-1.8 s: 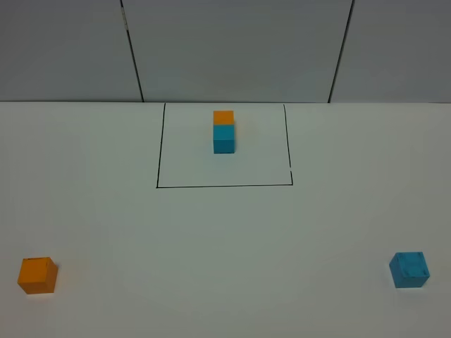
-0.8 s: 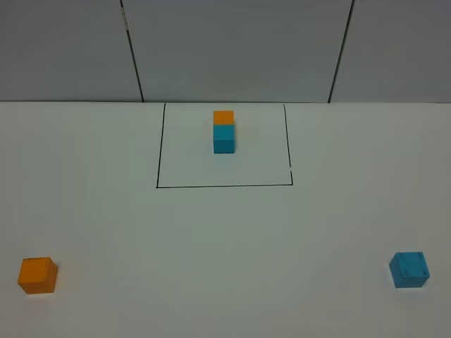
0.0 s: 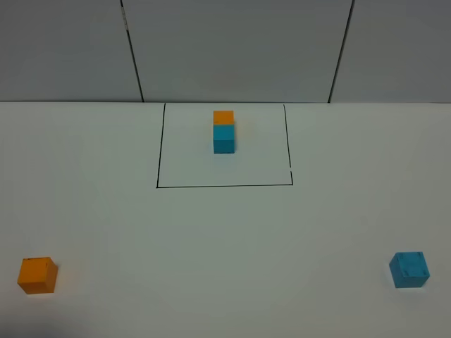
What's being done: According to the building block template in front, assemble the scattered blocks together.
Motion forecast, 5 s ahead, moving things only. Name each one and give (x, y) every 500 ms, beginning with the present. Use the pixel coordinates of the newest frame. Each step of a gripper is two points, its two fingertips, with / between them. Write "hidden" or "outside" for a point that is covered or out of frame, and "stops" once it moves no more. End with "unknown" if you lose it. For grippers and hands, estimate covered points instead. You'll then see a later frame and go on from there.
left gripper: outside (13, 263)/(20, 243) (28, 206)/(23, 186) (31, 230)/(26, 201) (33, 254)/(30, 217) (41, 280)/(45, 241) (42, 283)/(46, 242) (38, 285)/(42, 244) (32, 293)/(37, 250) (24, 301)/(31, 256) (30, 305)/(37, 259)

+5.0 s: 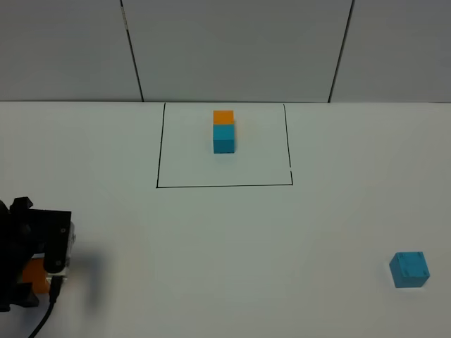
orange cube: (38, 275) (38, 275) (38, 275) (38, 273) (76, 251) (136, 218) (191, 207) (222, 223) (221, 230) stops
left gripper: (30, 305)/(37, 258) (28, 308)/(36, 261) (30, 303)/(37, 262) (33, 295)/(37, 264) (72, 269)/(76, 243) (132, 235)/(137, 210) (187, 222)/(192, 199) (219, 238)/(222, 215) (218, 245)/(221, 222) stops

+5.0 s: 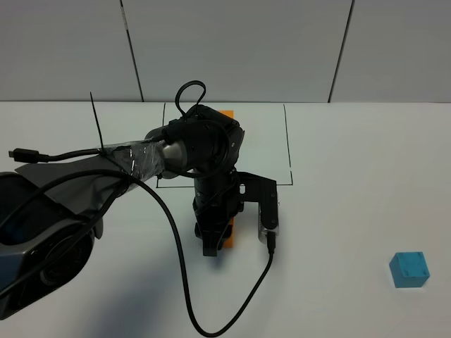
left gripper: (216, 245)/(222, 222) (215, 263)/(222, 214) (222, 239)/(226, 196) (189, 196)/(193, 164) (152, 156)/(154, 130) (111, 157)/(109, 131) (72, 221)/(68, 195) (55, 257)/(46, 232) outside outside outside

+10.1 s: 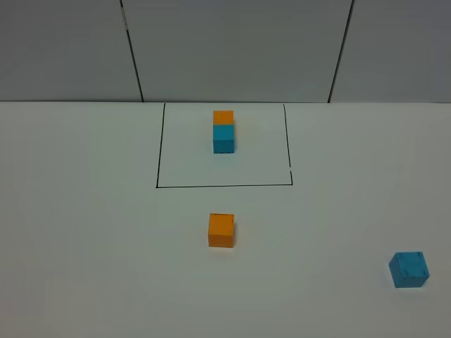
right gripper: outside outside outside outside outside (398, 257)/(448, 250) (397, 265)/(437, 252) (412, 275)/(428, 248) (417, 279)/(417, 242) (413, 284)/(409, 242) (409, 289)/(401, 242)

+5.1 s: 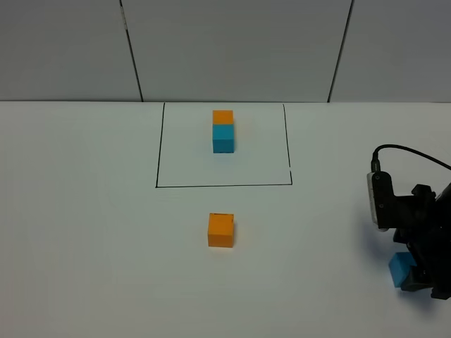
blue cube: (409, 270) (409, 270) (409, 270) (407, 267) (394, 260) (348, 245) (309, 237) (280, 232) (261, 235) (253, 236) (252, 235)
right gripper: (408, 289)/(400, 242) (411, 291)/(403, 246) (414, 293)/(406, 250) (413, 290)/(407, 254) (399, 280)/(395, 252) (354, 262)/(350, 236) (315, 254)/(312, 229) (285, 248)/(284, 223) (265, 250)/(267, 226) (257, 252)/(260, 227) (255, 251)/(256, 227)

